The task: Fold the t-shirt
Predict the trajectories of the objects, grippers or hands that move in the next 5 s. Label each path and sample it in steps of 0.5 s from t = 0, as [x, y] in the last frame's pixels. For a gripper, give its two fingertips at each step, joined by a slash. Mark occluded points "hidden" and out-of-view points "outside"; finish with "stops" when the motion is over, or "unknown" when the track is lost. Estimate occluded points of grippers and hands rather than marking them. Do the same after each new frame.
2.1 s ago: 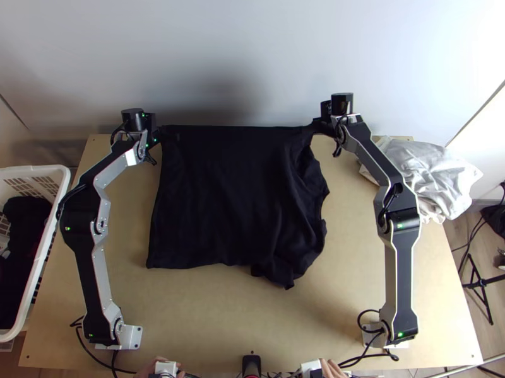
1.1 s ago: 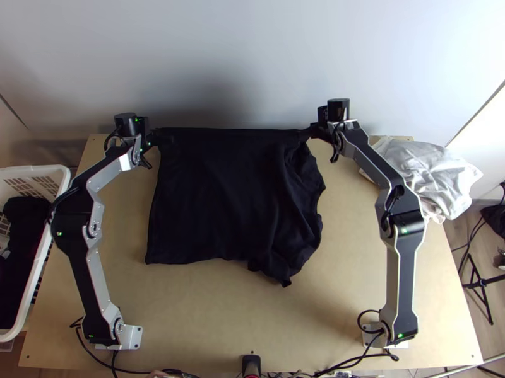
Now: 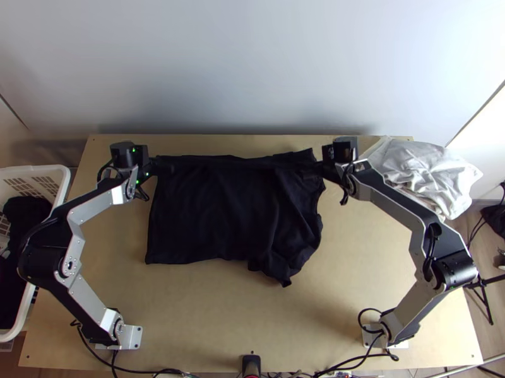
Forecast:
robot's left gripper: [158, 159]/[158, 159] [157, 170]/[158, 170] [157, 179]/[157, 179] [156, 187]/[156, 187] [154, 192]/[156, 192] [144, 205]/[160, 207] [142, 240]/[159, 243] [144, 254]/[155, 256] [151, 258]/[151, 258] stops
robot's right gripper: [315, 163]/[315, 163] [314, 176]/[314, 176] [314, 186]/[314, 186] [312, 195]/[312, 195] [307, 204]/[315, 201] [305, 211]/[330, 202] [307, 230]/[332, 218] [308, 244]/[332, 232] [298, 271]/[319, 253] [281, 290]/[295, 265] [281, 284]/[287, 272]

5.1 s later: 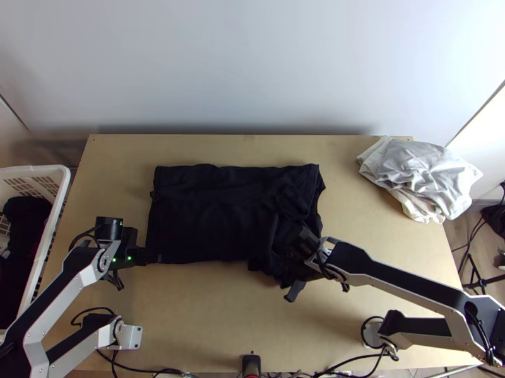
black t-shirt: [237, 216] [238, 210] [240, 204] [240, 199] [240, 194] stops
robot's left gripper: [148, 256]/[148, 256] [147, 240]/[147, 240] [144, 217]/[144, 217] [143, 194]/[143, 194] [144, 184]/[144, 184] [143, 182]/[143, 182] [146, 177]/[146, 177] [149, 172]/[149, 172] [137, 176]/[158, 175] [139, 181]/[161, 178] [140, 168]/[162, 166]
robot's right gripper: [284, 278]/[286, 273] [291, 248]/[291, 248] [298, 215]/[299, 215] [301, 183]/[301, 183] [292, 159]/[292, 159] [288, 149]/[288, 149] [290, 155]/[290, 155] [292, 158]/[292, 158] [282, 161]/[303, 151] [269, 167]/[292, 155] [268, 183]/[292, 169]

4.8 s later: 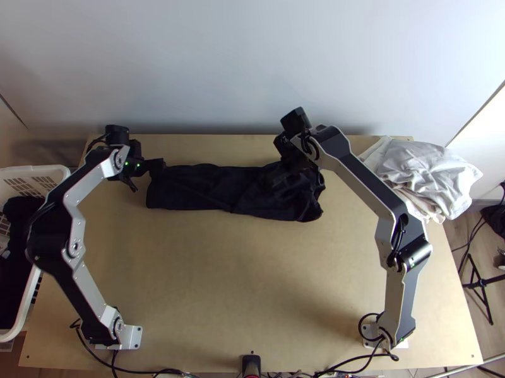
black t-shirt: [240, 190] [240, 190] [240, 190] [240, 190] [240, 190] [240, 190] [239, 187] [247, 184] [262, 184] [275, 187] [279, 190]
robot's left gripper: [141, 172]/[163, 170] [136, 166]/[158, 163] [139, 177]/[161, 174] [146, 187]/[168, 185] [153, 190]/[173, 188] [168, 190]/[169, 190] [169, 172]/[171, 172] [192, 154]/[193, 154] [226, 146]/[228, 146] [272, 157]/[273, 157] [293, 181]/[294, 182]
robot's right gripper: [267, 179]/[290, 165] [269, 186]/[293, 172] [268, 188]/[292, 174] [267, 196]/[290, 180] [268, 199]/[290, 184] [267, 200]/[289, 185] [260, 209]/[280, 194] [262, 214]/[282, 200] [291, 186]/[315, 174] [317, 189]/[344, 179] [328, 192]/[356, 184]

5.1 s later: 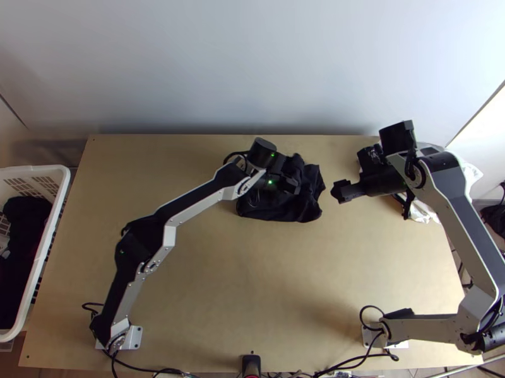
black t-shirt: [280, 191] [281, 192] [281, 192] [282, 192] [282, 192] [282, 192] [282, 191] [282, 189] [284, 187] [301, 186] [371, 145]
robot's left gripper: [293, 184]/[300, 187] [258, 167]/[279, 174] [240, 185]/[260, 192] [244, 183]/[264, 190] [243, 190]/[262, 198] [243, 188]/[262, 196] [244, 185]/[263, 193] [241, 183]/[261, 191] [238, 180]/[258, 188] [220, 175]/[241, 182] [183, 177]/[206, 182]
robot's right gripper: [329, 194]/[357, 186] [316, 200]/[342, 190] [279, 209]/[300, 198] [302, 214]/[324, 206] [292, 213]/[313, 199] [282, 220]/[297, 196] [278, 229]/[290, 204] [278, 218]/[289, 195] [284, 197]/[286, 195] [306, 173]/[308, 171] [385, 130]/[389, 129]

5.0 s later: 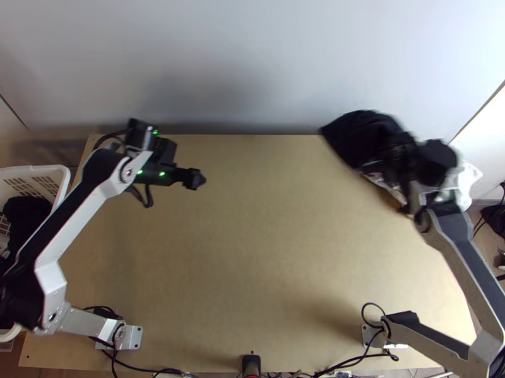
black t-shirt: [371, 145] [431, 141] [470, 141] [433, 156] [437, 163] [435, 164] stops
robot's left gripper: [183, 177]/[206, 182] [162, 192]/[185, 196] [146, 202]/[170, 205] [133, 208]/[158, 210] [135, 211]/[159, 213] [132, 215]/[157, 217] [126, 227]/[151, 228] [120, 236]/[147, 238] [112, 228]/[140, 232] [104, 232]/[135, 239] [103, 229]/[134, 233]
robot's right gripper: [385, 130]/[389, 129] [493, 123]/[497, 123] [491, 124]/[495, 124] [441, 149]/[444, 149] [426, 186]/[455, 183] [428, 170]/[464, 167] [409, 160]/[439, 160] [407, 169]/[436, 170] [422, 142]/[458, 142] [380, 201]/[416, 197] [374, 220]/[408, 219]

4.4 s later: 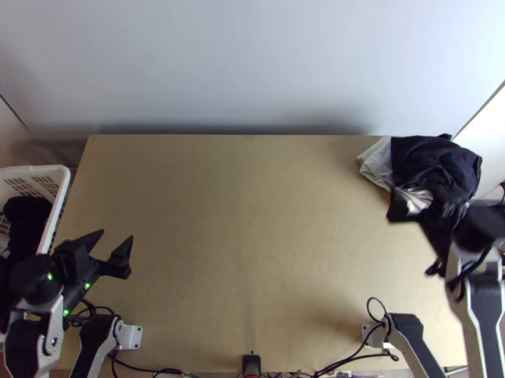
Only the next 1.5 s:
robot's left gripper: [104, 231]/[135, 237] [101, 227]/[133, 233] [108, 238]/[138, 241] [110, 242]/[139, 245]
robot's right gripper: [388, 185]/[425, 182] [374, 221]/[407, 219] [377, 224]/[408, 226] [379, 226]/[409, 230]

